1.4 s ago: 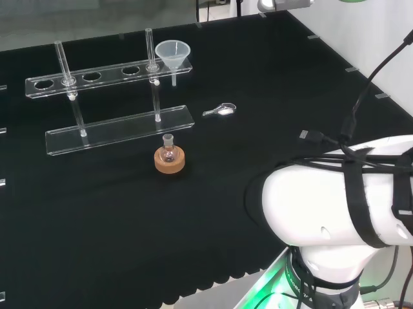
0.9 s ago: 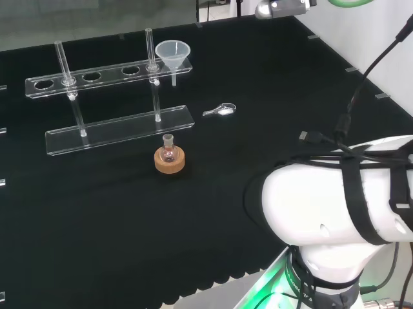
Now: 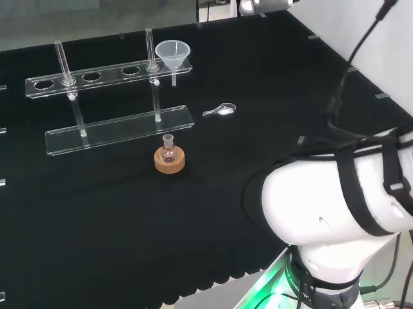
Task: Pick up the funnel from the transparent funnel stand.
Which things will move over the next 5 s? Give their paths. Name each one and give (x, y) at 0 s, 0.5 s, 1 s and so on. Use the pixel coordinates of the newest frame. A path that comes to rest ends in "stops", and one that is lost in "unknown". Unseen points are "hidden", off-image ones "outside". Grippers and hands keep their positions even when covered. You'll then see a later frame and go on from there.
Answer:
robot's hand: outside outside (177, 1) (165, 23) (164, 38) (165, 47) (167, 51) (175, 53) (176, 53) stops

